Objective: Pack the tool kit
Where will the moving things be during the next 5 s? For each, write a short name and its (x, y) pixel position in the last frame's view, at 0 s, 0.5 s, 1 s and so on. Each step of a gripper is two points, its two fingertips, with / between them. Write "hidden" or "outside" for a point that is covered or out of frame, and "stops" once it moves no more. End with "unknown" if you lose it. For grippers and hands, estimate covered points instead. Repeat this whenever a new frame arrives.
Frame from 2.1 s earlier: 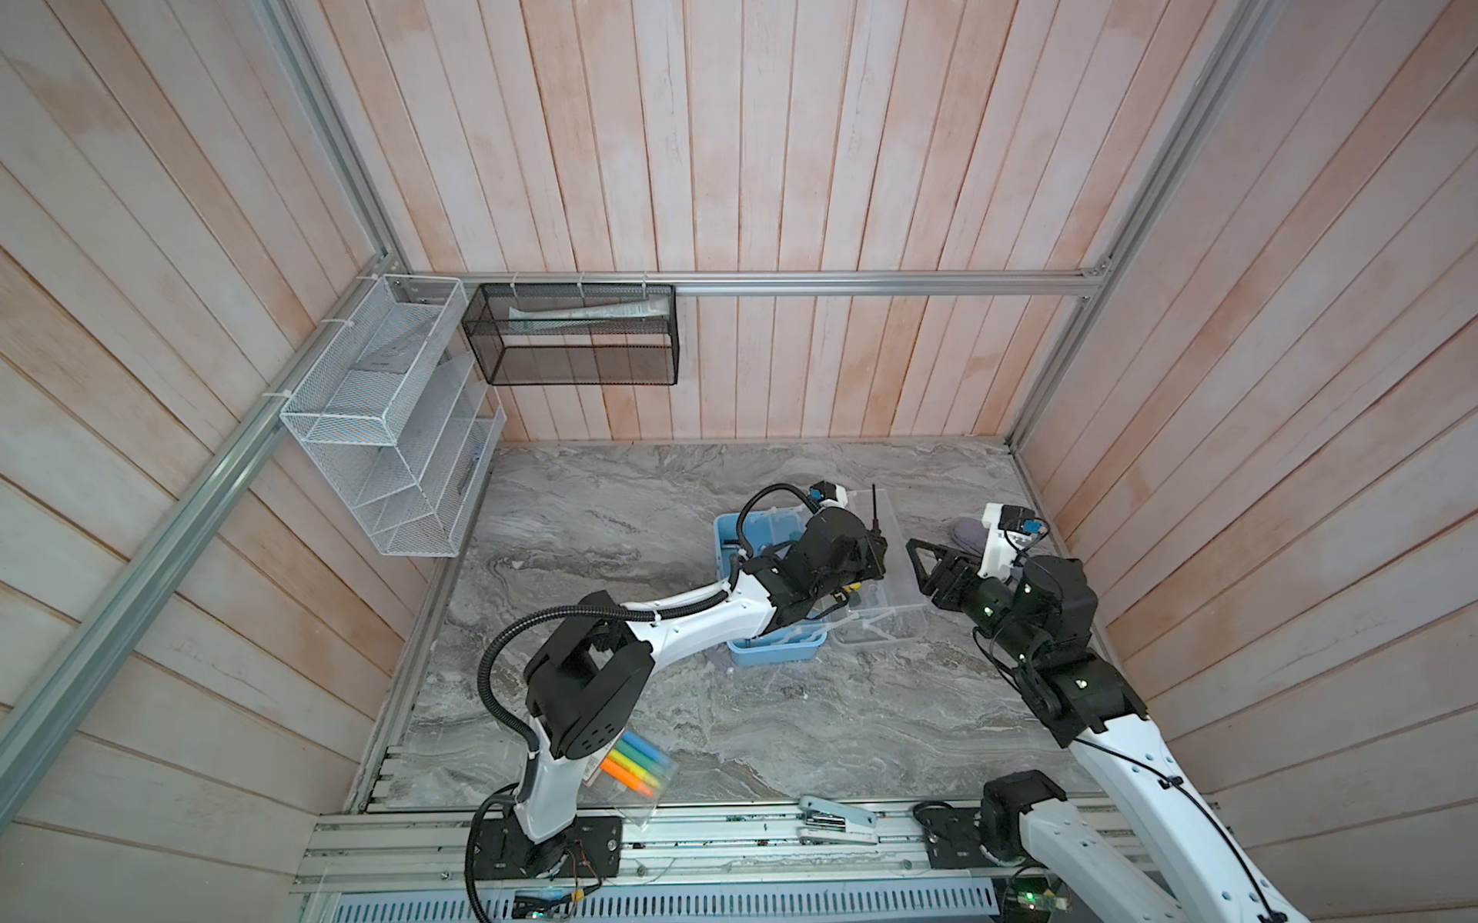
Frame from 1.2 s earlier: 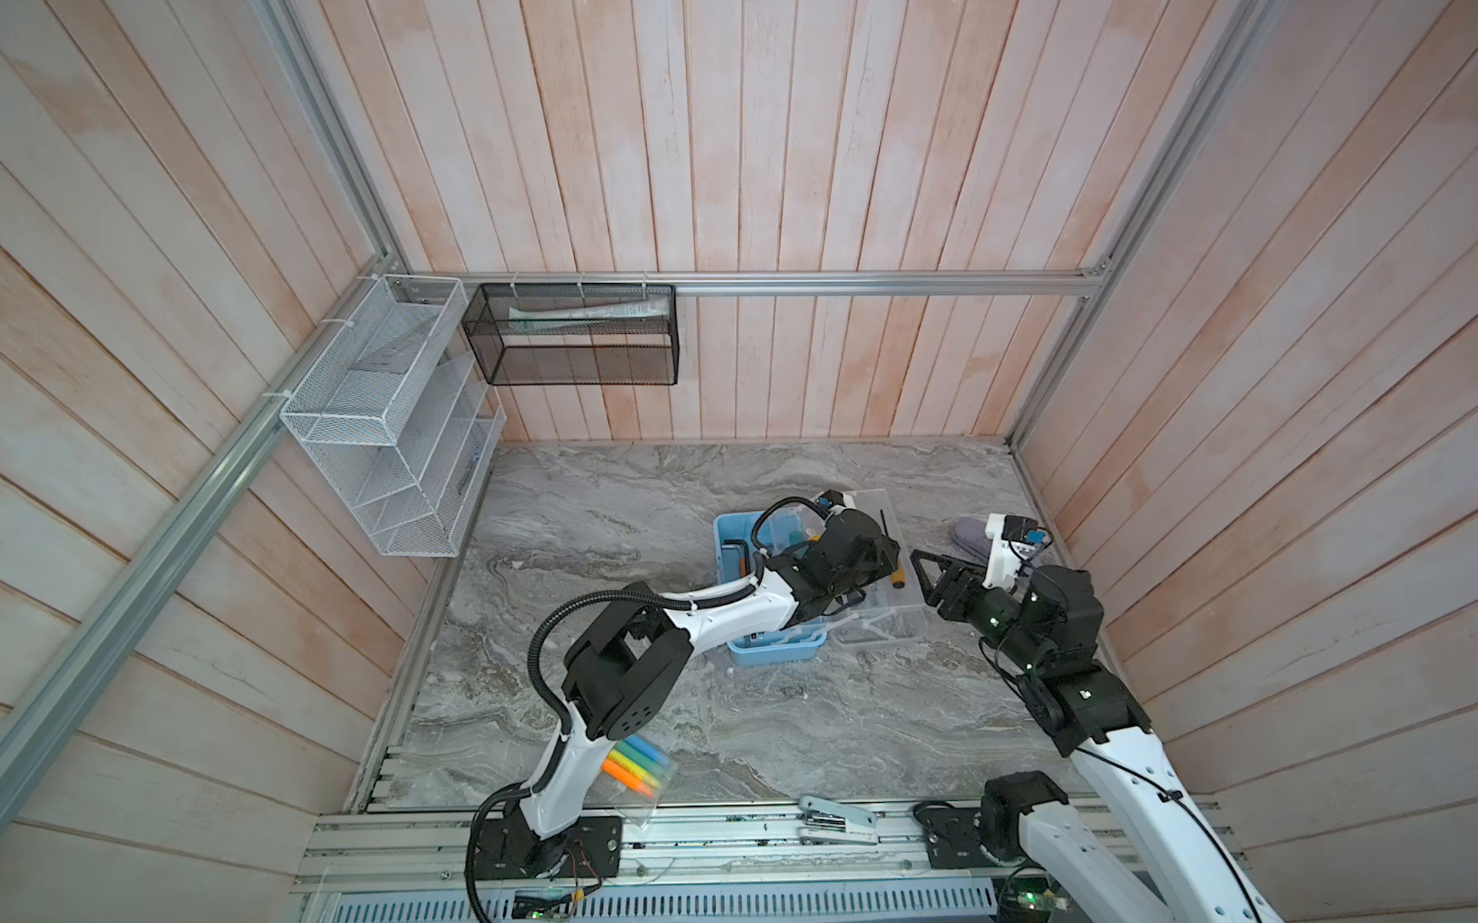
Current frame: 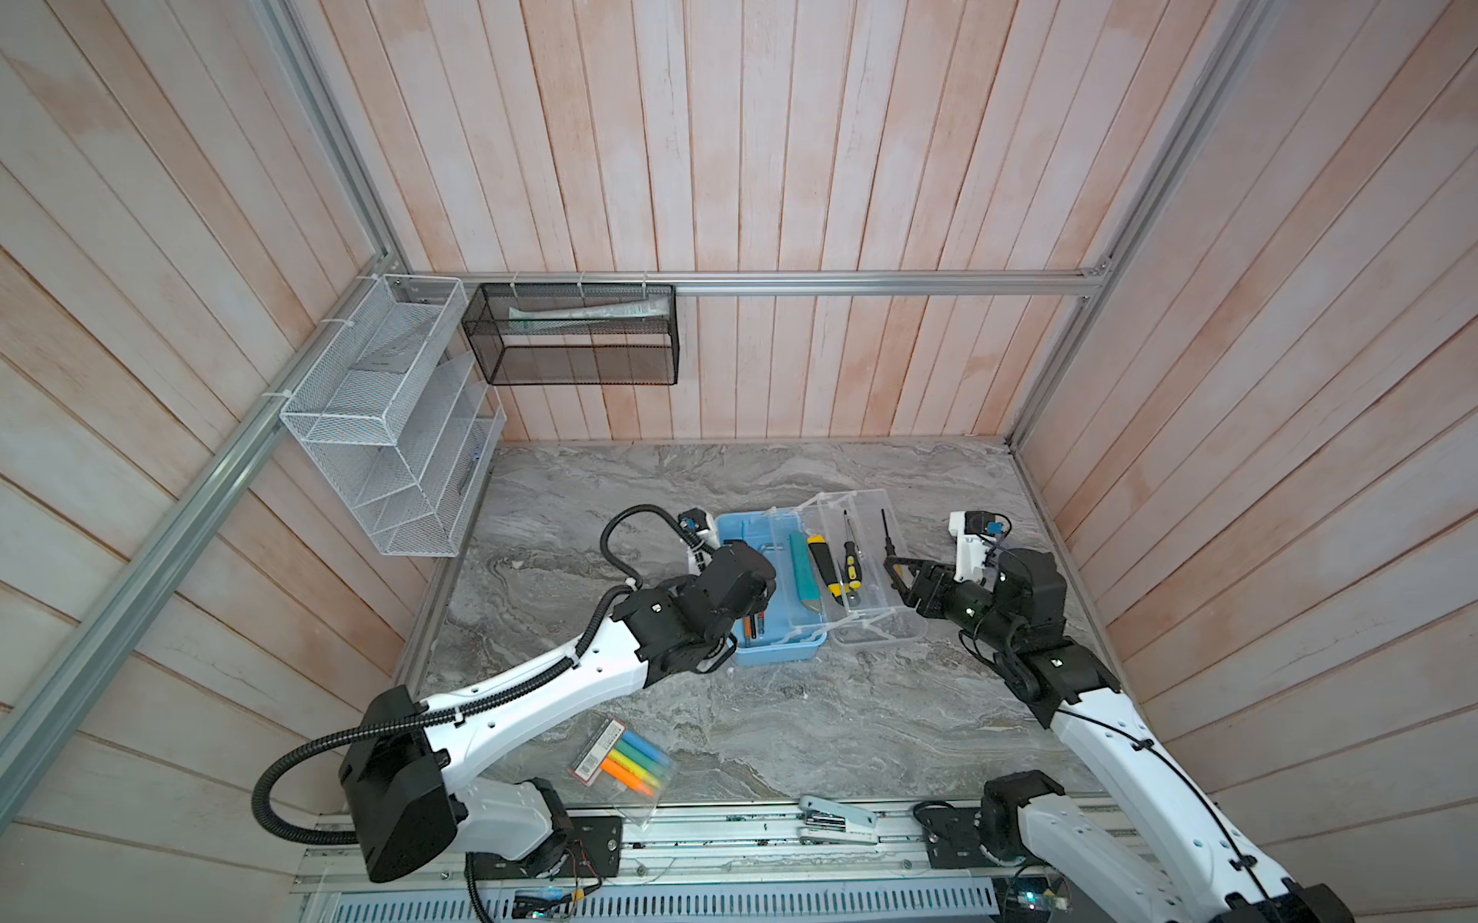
robot's left gripper: (721, 577)/(750, 568) (669, 655)/(699, 638) (691, 659)/(718, 642) (695, 665)/(722, 650) (702, 658)/(721, 650) (704, 657)/(713, 654) (703, 654)/(714, 652) (694, 648)/(702, 647) (667, 606)/(675, 604) (781, 534)/(788, 533) (870, 541)/(878, 539)
robot's right gripper: (887, 561)/(908, 564) (876, 559)/(898, 562) (878, 558)/(899, 561) (879, 558)/(900, 561) (879, 554)/(901, 557) (879, 553)/(900, 556) (879, 554)/(900, 557) (878, 555)/(898, 559) (884, 551)/(905, 555) (910, 539)/(934, 546) (926, 547)/(951, 557)

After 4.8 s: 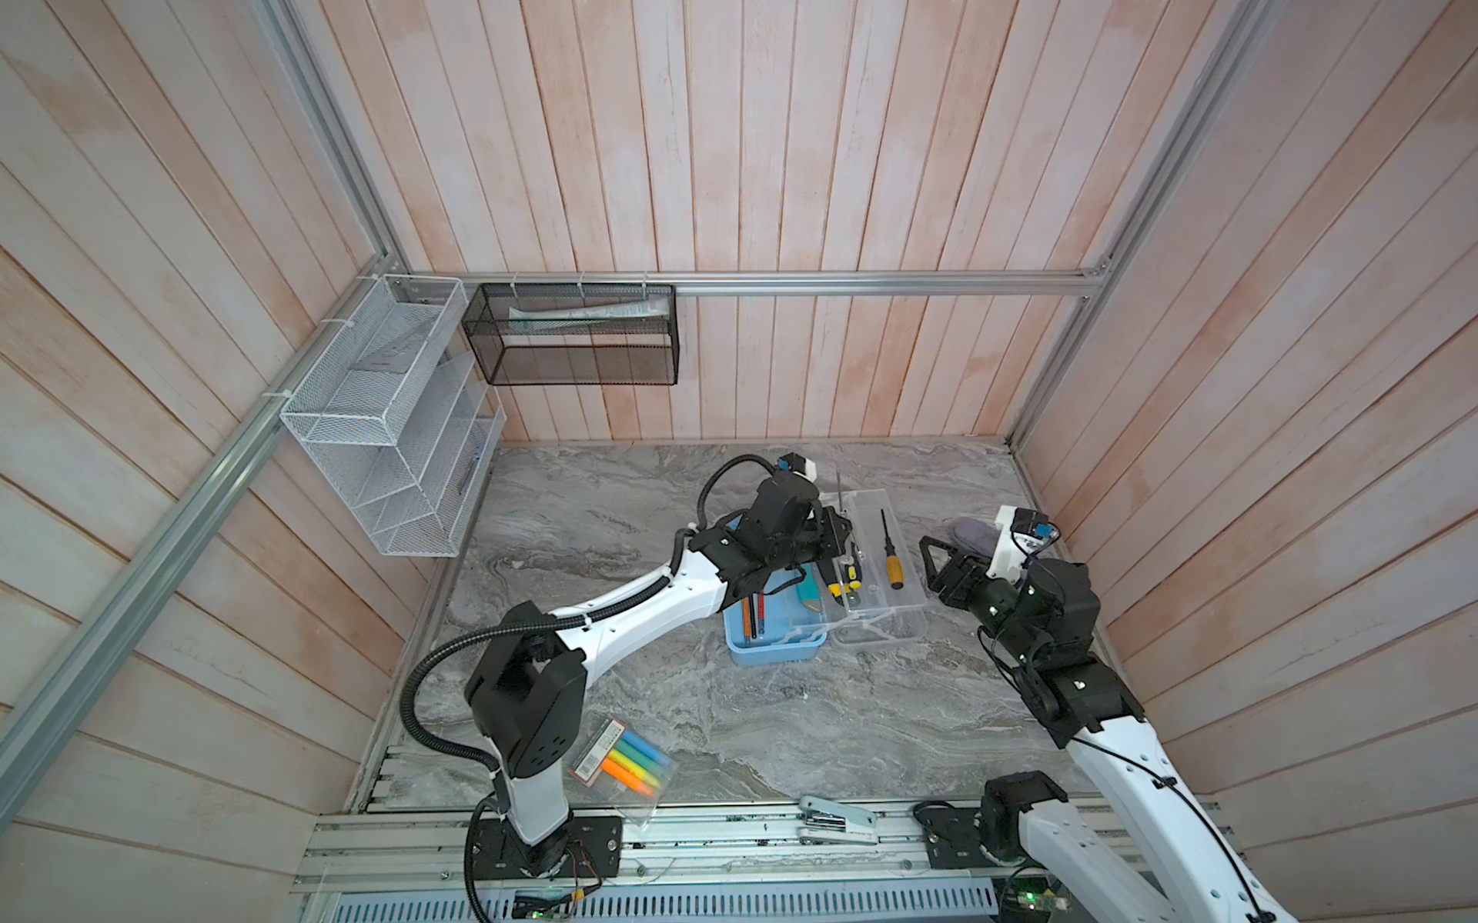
thin clear screwdriver: (841, 501) (864, 524) (868, 538) (870, 543) (871, 550) stops
robot's left gripper: (842, 528)/(850, 527) (880, 548)/(887, 546) (879, 553)/(886, 551) (875, 553)/(888, 548) (824, 524)/(848, 520) (694, 517)/(718, 511) (703, 530)/(723, 526) (712, 521)/(725, 519) stops
robot's right gripper: (924, 539)/(948, 548) (930, 552)/(954, 562) (932, 558)/(956, 568) (929, 563)/(953, 573) (944, 565)/(968, 577) (941, 586)/(966, 603) (926, 614)/(946, 630) (912, 616)/(928, 629) (906, 616)/(918, 627) stops

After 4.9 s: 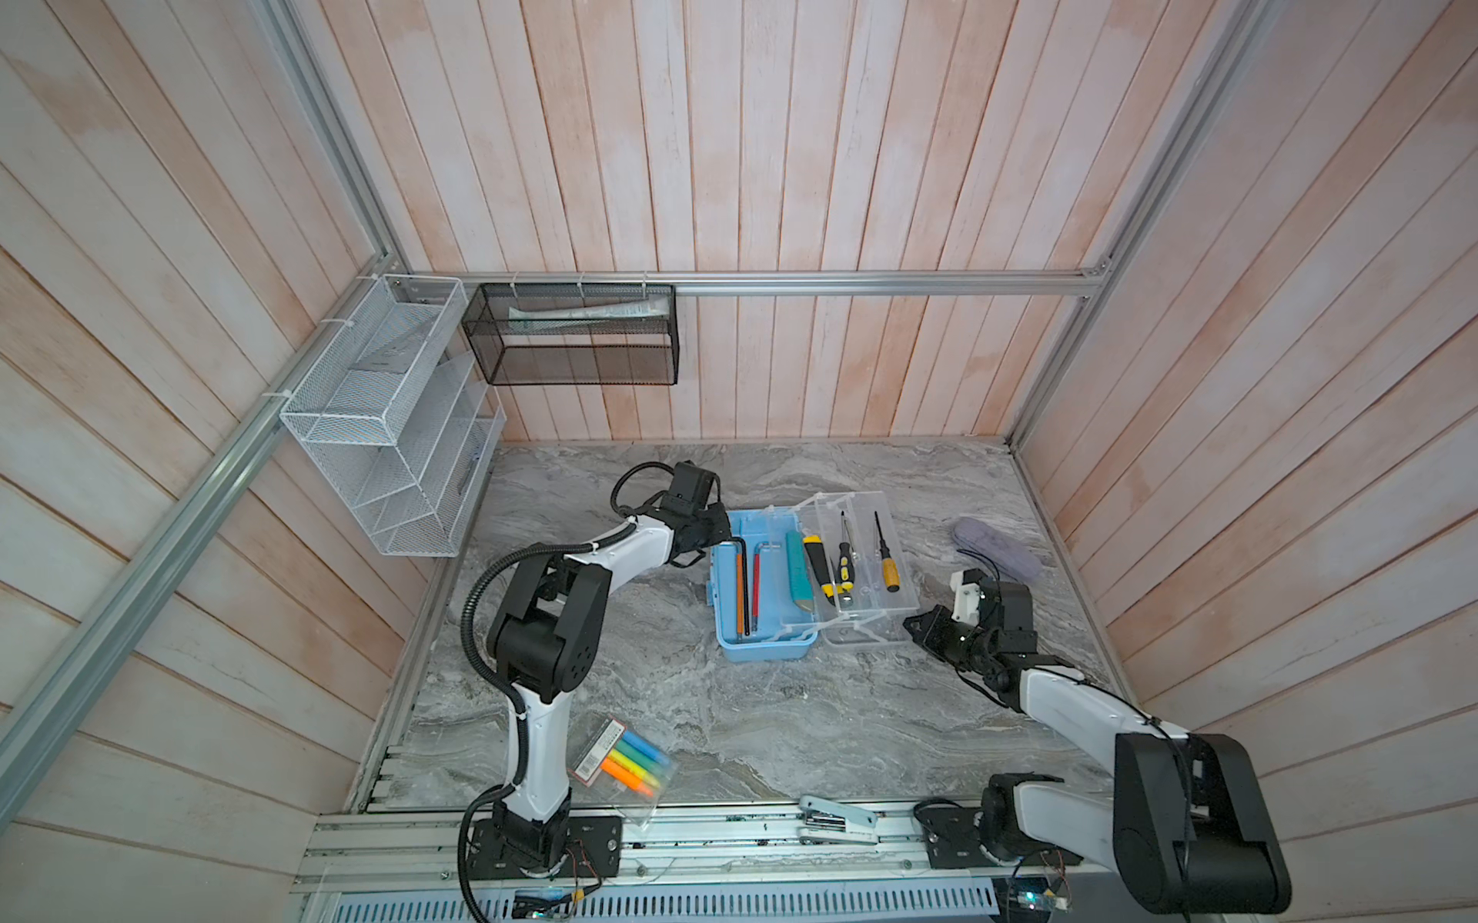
blue toolbox with clear lid: (811, 577) (809, 573) (799, 563) (782, 564) (776, 571) (777, 575) (781, 577) stops
orange-handled screwdriver: (884, 551) (876, 541) (842, 532) hidden (794, 584) (796, 580) (804, 575) stops
thin clear screwdriver: (864, 556) (856, 546) (823, 537) hidden hidden hidden hidden hidden hidden hidden hidden
robot's left gripper: (716, 528)/(719, 527) (719, 528)/(722, 527) (718, 526)/(722, 525) (720, 525)/(723, 524) (726, 531)/(729, 530) (695, 531)/(733, 516) (670, 512)/(718, 497) (690, 578)/(730, 567) (703, 589)/(745, 578) (676, 572)/(726, 566) (661, 554)/(712, 556)
robot's right gripper: (906, 622)/(908, 623) (911, 605)/(914, 607) (896, 563)/(899, 563) (815, 551)/(826, 549) (778, 559)/(800, 552) (801, 551)/(822, 548) (810, 552)/(830, 552) (816, 551)/(831, 555) (814, 532)/(827, 537) stops

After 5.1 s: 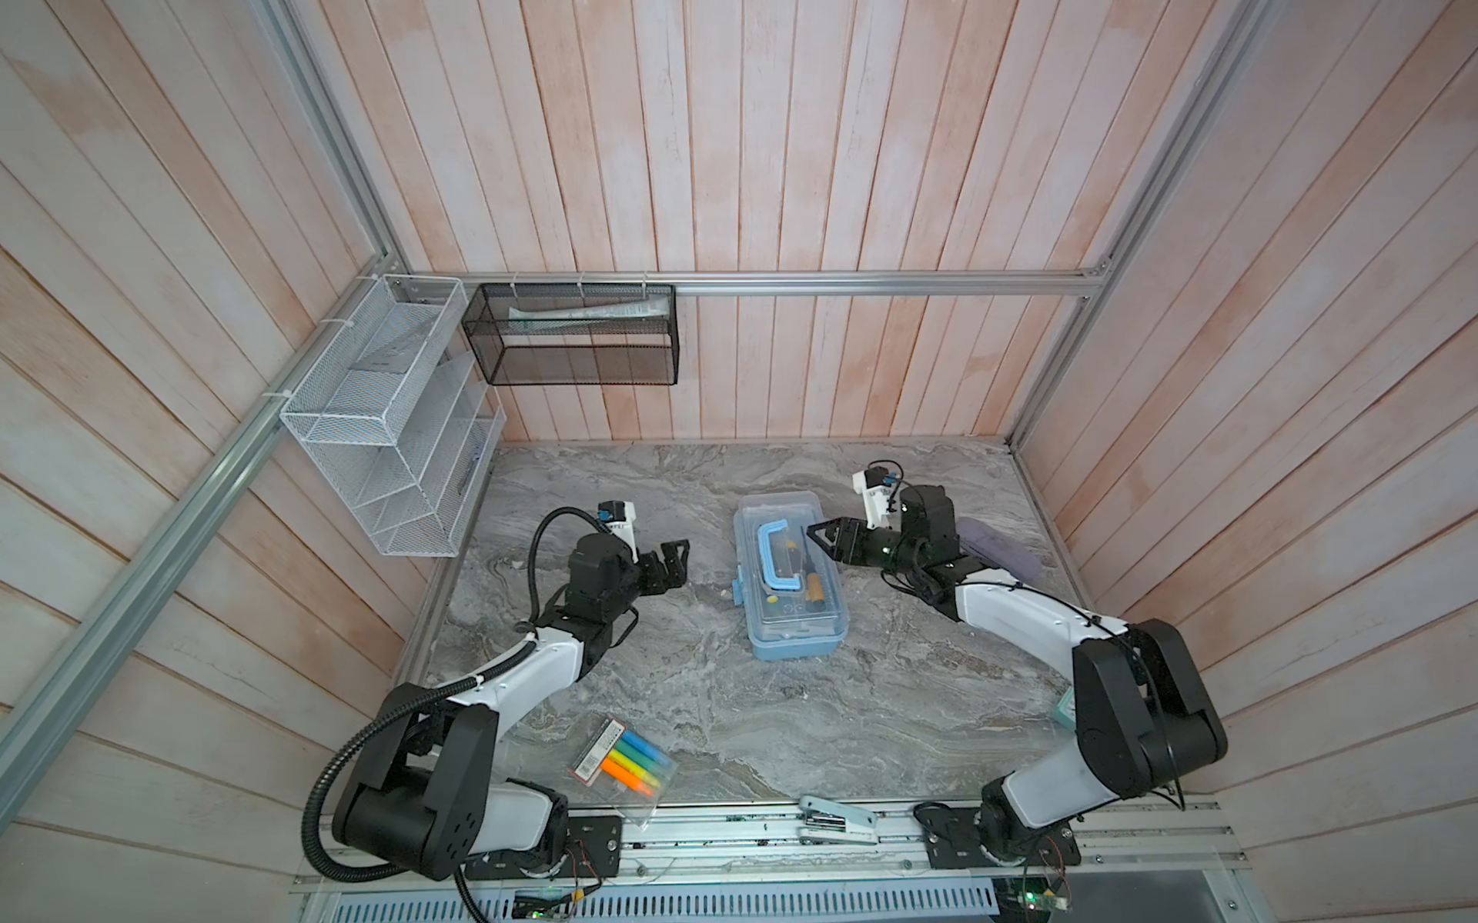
robot's left gripper: (643, 552)/(690, 546) (671, 593)/(721, 597) (682, 608)/(732, 621) (694, 603)/(742, 618) (696, 597)/(744, 610) (693, 592)/(741, 603) (683, 574)/(733, 581) (687, 572)/(735, 575) (699, 566)/(739, 563) (717, 569)/(745, 565) (716, 569)/(738, 564)

